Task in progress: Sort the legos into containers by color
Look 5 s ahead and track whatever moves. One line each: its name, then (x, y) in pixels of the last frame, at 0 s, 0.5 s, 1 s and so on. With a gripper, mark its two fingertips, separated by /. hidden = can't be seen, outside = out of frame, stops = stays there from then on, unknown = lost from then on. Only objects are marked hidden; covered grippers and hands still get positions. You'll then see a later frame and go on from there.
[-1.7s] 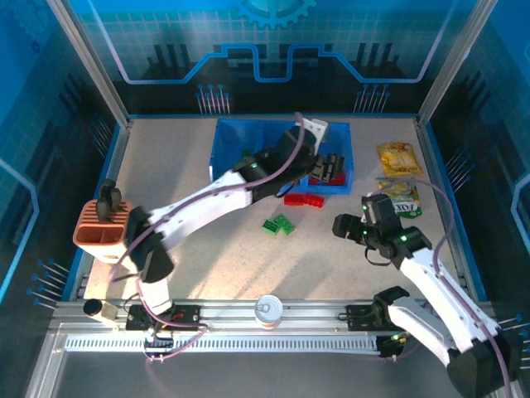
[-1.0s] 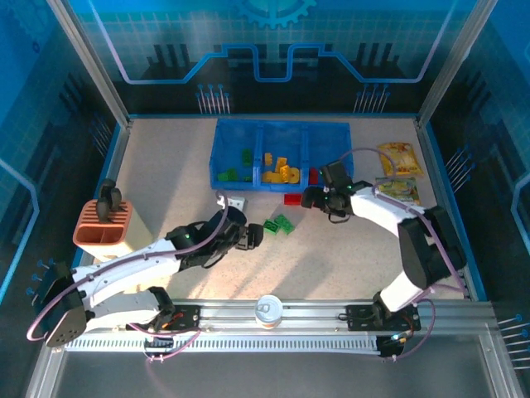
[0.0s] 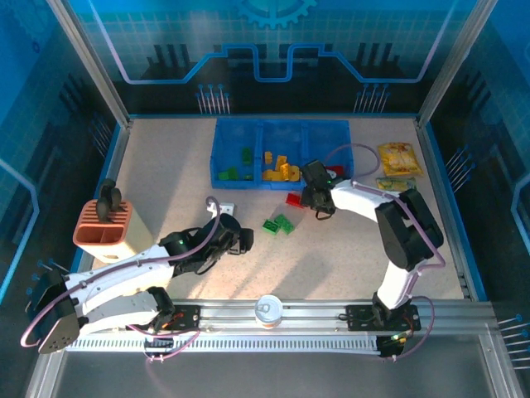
red lego brick: (296, 201) (316, 189) (322, 175) (317, 183) (306, 217) stops
red lego brick: hidden hidden hidden hidden hidden hidden (329, 220) (330, 220) (331, 221) (332, 203) (332, 165)
robot's left gripper: (224, 231)/(247, 234) (247, 212)/(270, 215) (259, 211)/(281, 215) (252, 216)/(275, 220) (248, 223)/(270, 227) (246, 225)/(268, 229) (245, 226)/(267, 230) (244, 226)/(266, 230) (239, 229)/(261, 233) (237, 228)/(260, 232) (231, 230)/(253, 233)
robot's right gripper: (309, 201)/(324, 205) (323, 197)/(340, 202) (337, 171)/(353, 177) (336, 184)/(353, 189) (318, 214)/(335, 217) (317, 217)/(337, 220) (323, 215)/(347, 222) (328, 213)/(345, 228) (324, 210)/(336, 226) (330, 200)/(334, 204) (326, 161)/(334, 167)

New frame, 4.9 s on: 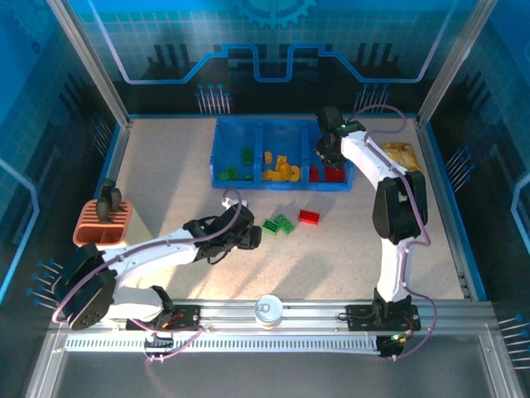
red lego brick: (309, 217) (308, 217) (307, 217) hidden hidden (332, 166) (328, 160) (324, 151) stops
red lego brick: (332, 165) (333, 167) (333, 168) (334, 169) hidden (332, 172) (326, 172) stops
green lego brick: (271, 226) (271, 226) (271, 226) (271, 226) (271, 226) (271, 226) hidden hidden hidden hidden (235, 170)
robot's left gripper: (232, 230)/(255, 233) (227, 230)/(250, 232) (218, 232)/(240, 231) (214, 232)/(236, 230) (216, 235)/(238, 233) (233, 229)/(255, 228) (252, 224)/(273, 226) (256, 226)/(276, 232) (260, 228)/(272, 233) (247, 209)/(260, 211) (226, 170)/(240, 169)
robot's right gripper: (326, 157)/(330, 161) (318, 167)/(341, 176) (302, 214)/(325, 209) (293, 222)/(311, 213) (297, 217)/(303, 214) (332, 152)/(339, 152) (325, 153)/(348, 153) (336, 165)/(360, 167) (340, 178)/(363, 181) (328, 200)/(351, 202) (291, 231)/(315, 225)

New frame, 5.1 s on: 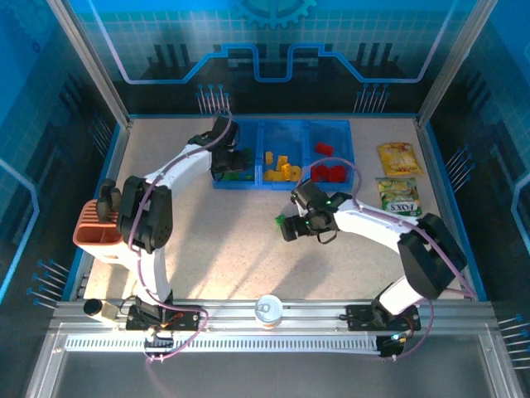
green lego brick: (284, 224) (286, 225) (267, 194) (248, 161) (253, 165) stops
robot's left gripper: (225, 168)/(242, 166) (211, 170)/(234, 167) (189, 216)/(213, 213) (187, 225)/(211, 222) (180, 222)/(205, 218) (157, 207)/(187, 202) (154, 220)/(185, 216) (151, 207)/(182, 200) (160, 196)/(191, 191) (158, 192)/(188, 188) (175, 190)/(204, 191)
robot's right gripper: (289, 233)/(312, 226) (277, 226)/(294, 219) (250, 183)/(256, 181) (240, 155)/(247, 153) (236, 156)/(259, 148) (312, 191)/(344, 181) (360, 222)/(392, 222) (359, 205)/(389, 207) (346, 193)/(376, 191) (339, 194)/(368, 189) (346, 193)/(375, 189)

